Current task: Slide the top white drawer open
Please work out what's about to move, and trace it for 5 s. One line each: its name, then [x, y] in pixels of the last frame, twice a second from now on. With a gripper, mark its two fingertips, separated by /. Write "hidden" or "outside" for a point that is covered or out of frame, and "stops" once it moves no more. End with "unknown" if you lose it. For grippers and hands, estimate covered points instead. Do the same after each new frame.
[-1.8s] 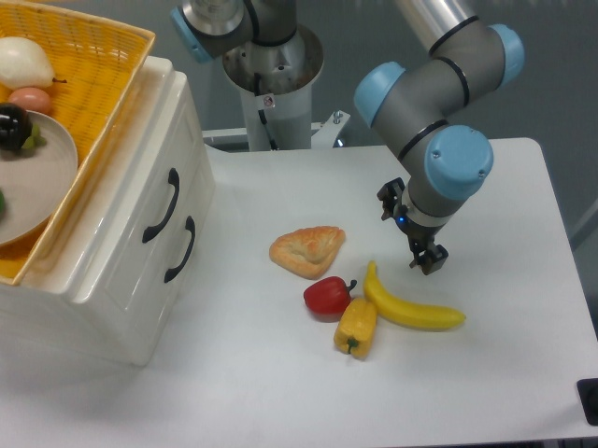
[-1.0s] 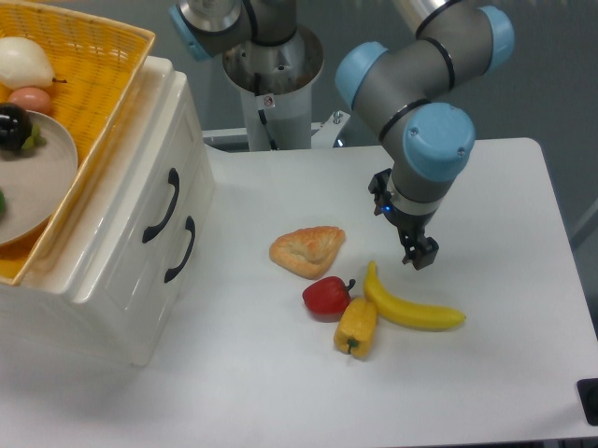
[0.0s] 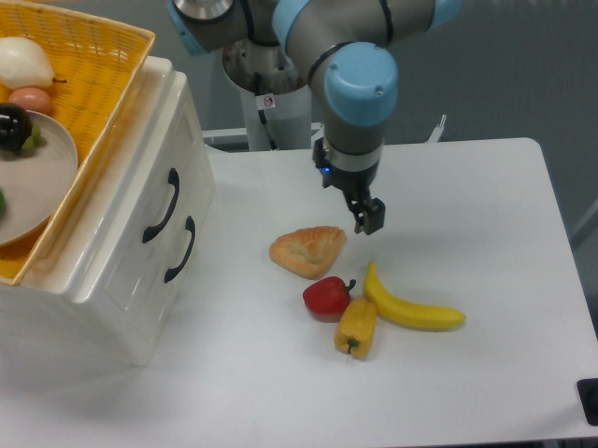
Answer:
gripper: [359, 228]/[329, 186] [332, 230]/[291, 196] [295, 237]/[244, 214] [256, 237]/[201, 221] [238, 234]/[183, 221] [228, 225]/[173, 212] [222, 224]/[167, 210] [218, 227]/[164, 212] [218, 229]/[165, 214] [219, 230]/[167, 212] [227, 234]/[174, 216]

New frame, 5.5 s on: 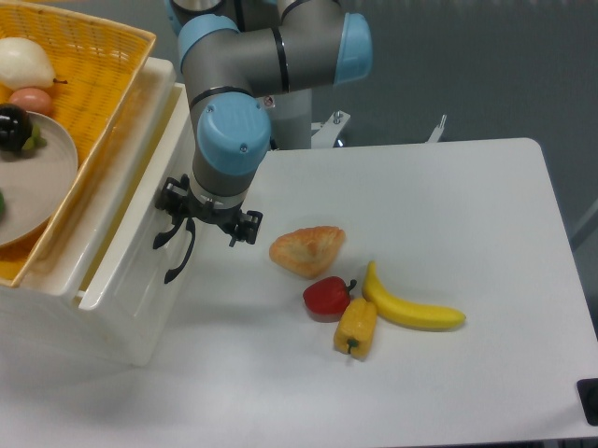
top white drawer: [92, 199] [103, 203] [118, 206] [133, 209] [142, 211] [147, 213] [153, 215] [161, 216] [169, 218] [176, 219] [183, 220]
gripper: [232, 240]/[180, 221] [244, 246]/[192, 226] [260, 248]/[208, 228] [274, 254]/[222, 235] [286, 254]/[234, 237] [291, 255]/[238, 238] [300, 256]/[246, 240] [307, 258]/[253, 241] [315, 259]/[261, 243] [325, 260]/[270, 244] [330, 259]/[275, 245]

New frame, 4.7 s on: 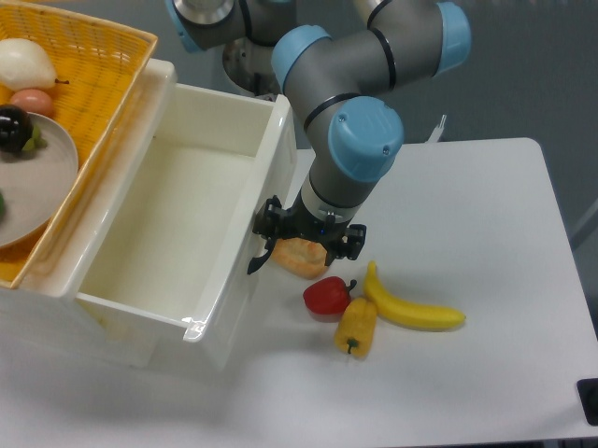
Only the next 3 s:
top white drawer: [178, 219] [186, 220] [193, 221] [194, 222] [187, 223] [181, 224] [180, 224]
gripper: [326, 259]/[271, 245] [334, 259]/[279, 245] [343, 257]/[289, 244] [341, 258]/[287, 245] [327, 263]/[274, 249] [322, 259]/[270, 245] [322, 258]/[269, 244]

